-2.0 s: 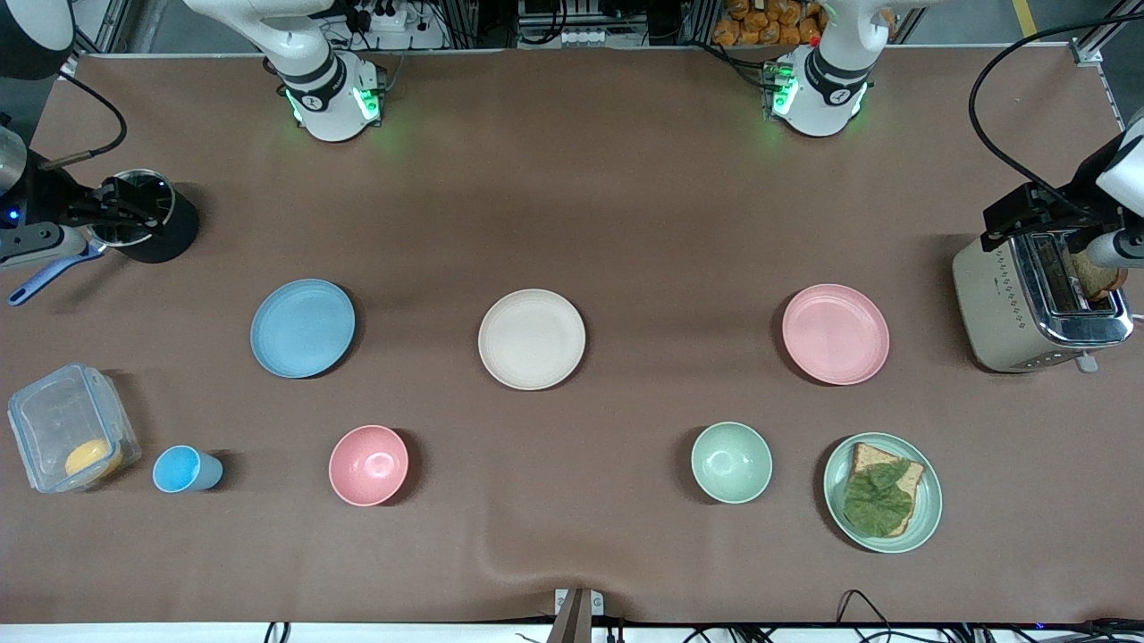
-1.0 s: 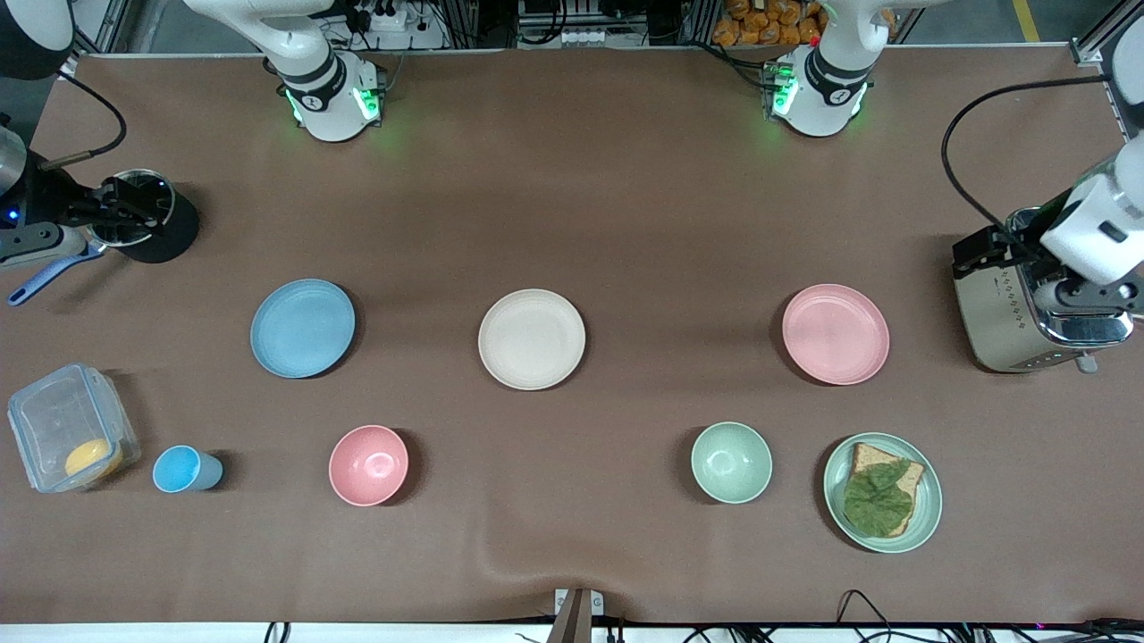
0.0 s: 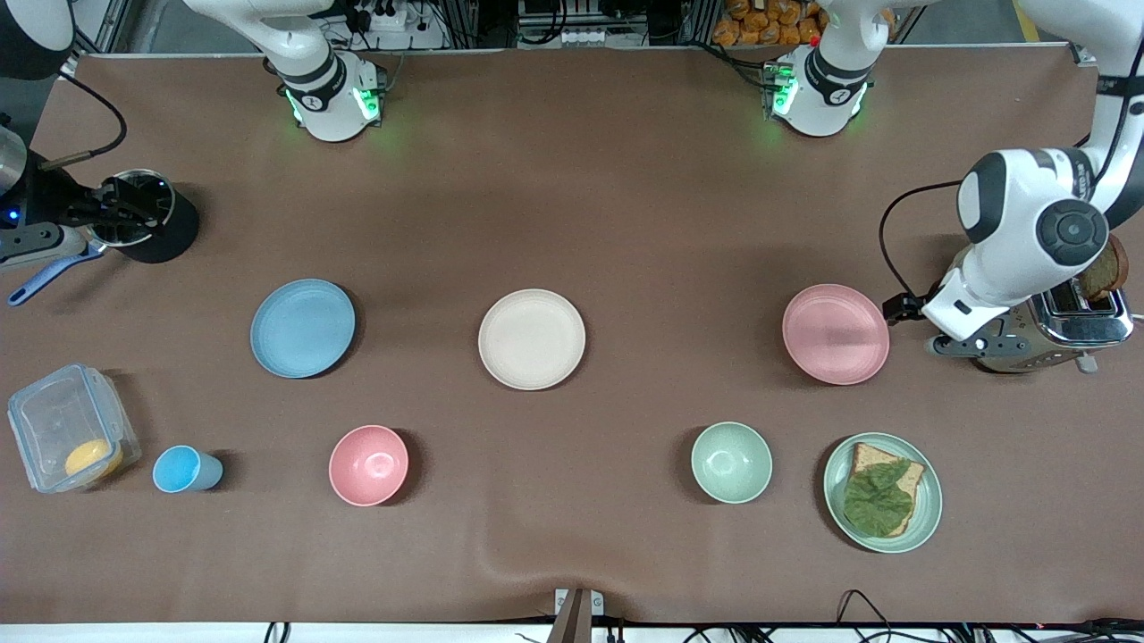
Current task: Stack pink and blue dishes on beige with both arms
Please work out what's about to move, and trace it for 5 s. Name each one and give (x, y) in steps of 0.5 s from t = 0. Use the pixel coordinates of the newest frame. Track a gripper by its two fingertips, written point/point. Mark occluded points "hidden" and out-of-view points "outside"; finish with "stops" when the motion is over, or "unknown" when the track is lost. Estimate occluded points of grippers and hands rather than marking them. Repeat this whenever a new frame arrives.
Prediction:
pink plate: (835, 334) (835, 334) (836, 334) (839, 334) (831, 345) (756, 347) (660, 339) (568, 328) (530, 325) stops
robot's left gripper: (893, 321)/(947, 321) (870, 333)/(918, 333) (870, 334)/(915, 334) (880, 335)/(895, 335) (889, 344)/(893, 344) (822, 346)/(825, 346) (665, 320)/(668, 320) (587, 311)/(590, 311) (579, 314)/(581, 314) (578, 319)/(580, 318) (581, 323)/(583, 323)

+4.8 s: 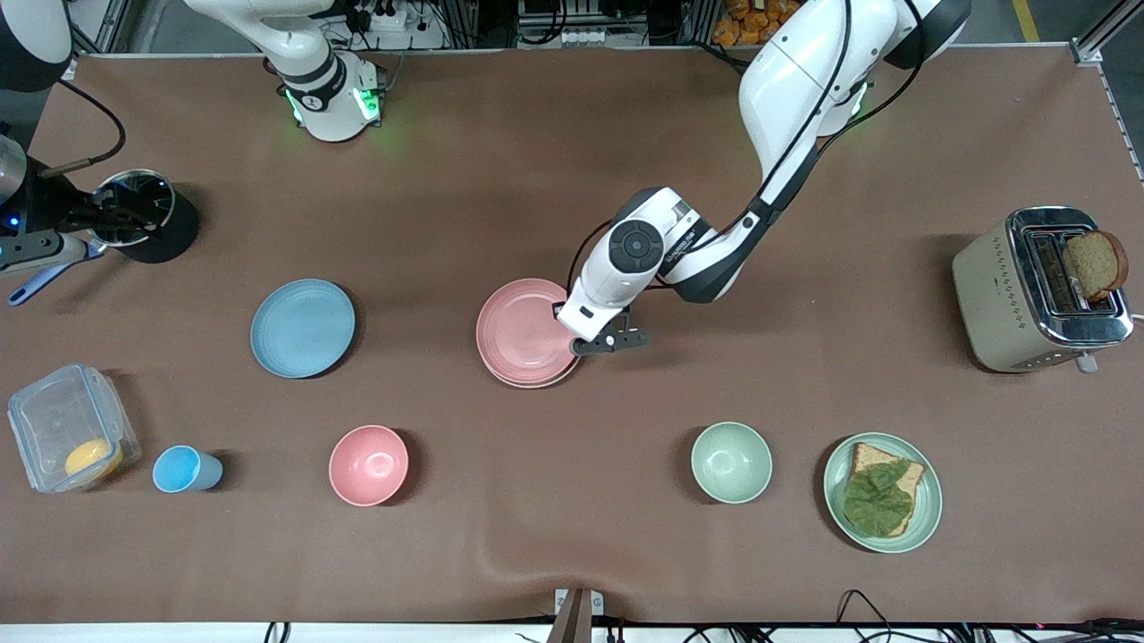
robot's left gripper: (577, 320)/(580, 320) (581, 325)/(586, 324) (562, 341)/(600, 335) (668, 356)/(725, 346) (844, 319)/(913, 312) (928, 265)/(1004, 257) (970, 257)/(1048, 246) (964, 256)/(1042, 246) (955, 256)/(1032, 247) stops
robot's right gripper: (90, 251)/(158, 235) (89, 256)/(156, 241) (90, 258)/(158, 242) (108, 257)/(171, 242) (140, 290)/(196, 278) (184, 327)/(233, 319) (220, 339)/(263, 331) (226, 343)/(267, 336) (233, 341)/(273, 334) (253, 335)/(268, 333) (266, 325)/(270, 325)

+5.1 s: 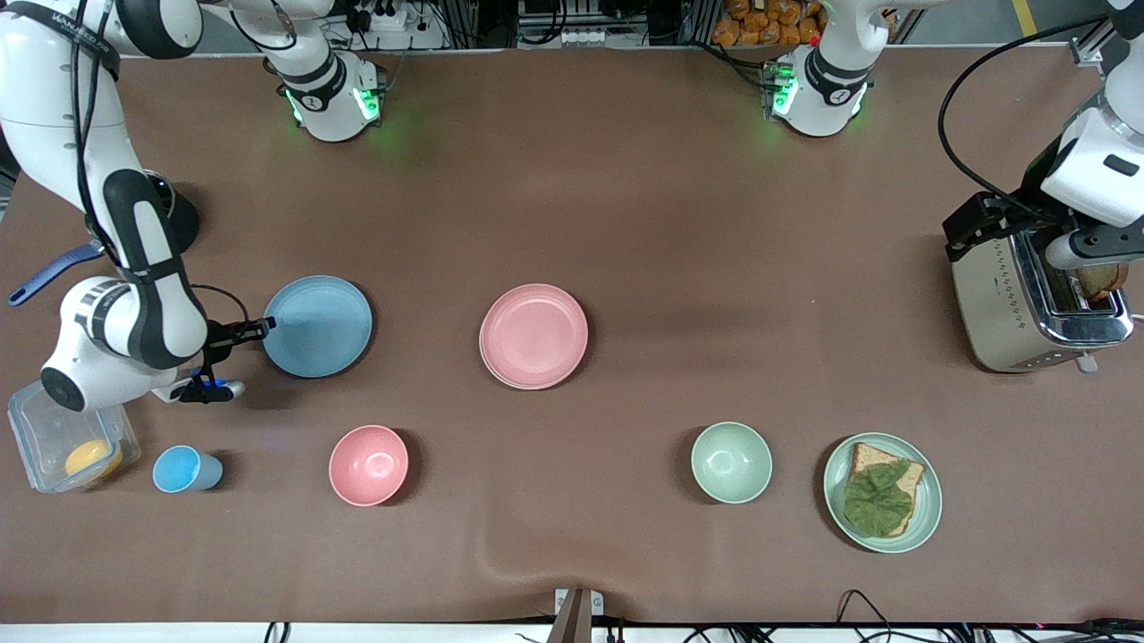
blue plate: (318, 325) (366, 318) (462, 315) (529, 317) (538, 327) stops
robot's right gripper: (270, 320)/(272, 320) (319, 310)/(321, 310) (432, 299)/(434, 299) (481, 311)/(483, 311) (490, 323)/(493, 322) (476, 333)/(500, 328) (419, 343)/(461, 330) (310, 335)/(365, 316) (194, 288)/(256, 272) (89, 254)/(162, 246) (89, 246)/(160, 241)

